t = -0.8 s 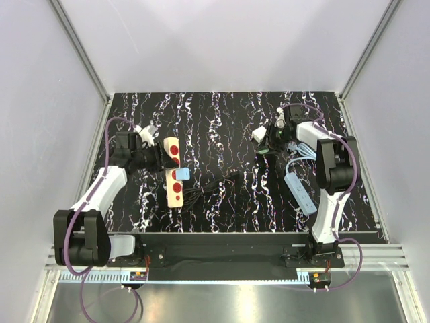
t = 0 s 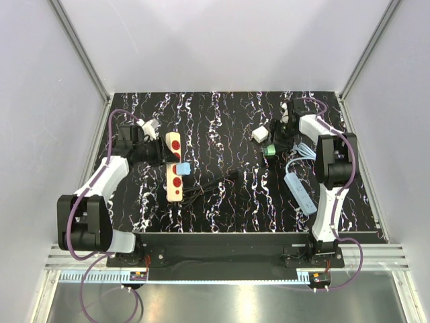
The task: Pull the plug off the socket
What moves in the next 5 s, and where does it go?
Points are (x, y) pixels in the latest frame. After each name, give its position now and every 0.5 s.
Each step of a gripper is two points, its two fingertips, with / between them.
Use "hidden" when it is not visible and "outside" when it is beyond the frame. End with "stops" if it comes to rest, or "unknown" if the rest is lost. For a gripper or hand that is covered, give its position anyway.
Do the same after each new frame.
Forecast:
cream power strip with red sockets: (174, 167) (174, 167) (174, 167) (174, 167) (174, 167) (174, 167) (174, 167) (175, 168) (177, 168) (180, 167) (184, 167)
light blue cube plug: (183, 169) (183, 169) (183, 169) (183, 169) (183, 169) (183, 169) (183, 170) (184, 171) (187, 170) (189, 170) (193, 171)
robot's left gripper: (174, 161)/(179, 160) (174, 161)/(179, 159) (173, 161)/(178, 159) (173, 161)/(178, 160) (174, 162)/(179, 160) (173, 161)/(178, 160) (173, 162)/(178, 160) (174, 162)/(179, 161) (177, 162)/(182, 162) (180, 161)/(185, 161) (183, 161)/(188, 161)
robot's right gripper: (265, 146)/(277, 150) (273, 136)/(293, 140) (238, 158)/(256, 164) (196, 164)/(209, 164) (181, 178)/(195, 177) (177, 166)/(182, 166) (176, 171)/(184, 171) (178, 171)/(183, 172) (181, 171)/(186, 172) (185, 171)/(190, 172) (189, 171)/(193, 172)

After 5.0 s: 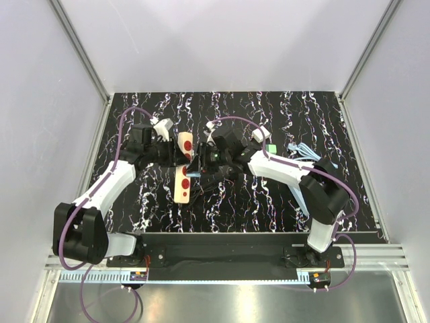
cream power strip with red sockets: (183, 168) (185, 166) (175, 166) (174, 166) (173, 166) (173, 167) (172, 169) (170, 172) stops
light blue cube plug: (193, 171) (195, 169) (217, 155) (243, 159) (268, 165) (264, 168) (265, 168) (267, 167) (267, 167) (269, 168) hidden
robot's left gripper: (183, 161)/(188, 161) (185, 158)/(190, 158) (175, 159)/(181, 159) (174, 161)/(180, 161) (173, 160)/(178, 159) (174, 160)/(179, 158) (171, 164)/(176, 162) (167, 168)/(175, 165) (156, 157)/(167, 154) (157, 154)/(171, 151) (182, 176)/(196, 173)
robot's right gripper: (188, 171)/(193, 172) (191, 169)/(195, 169) (212, 154)/(216, 155) (235, 157)/(240, 159) (264, 165)/(269, 167) (260, 169)/(265, 170) (260, 168)/(265, 169) (262, 166)/(267, 168) (259, 163)/(272, 167) (266, 161)/(286, 166) (241, 183)/(260, 187)

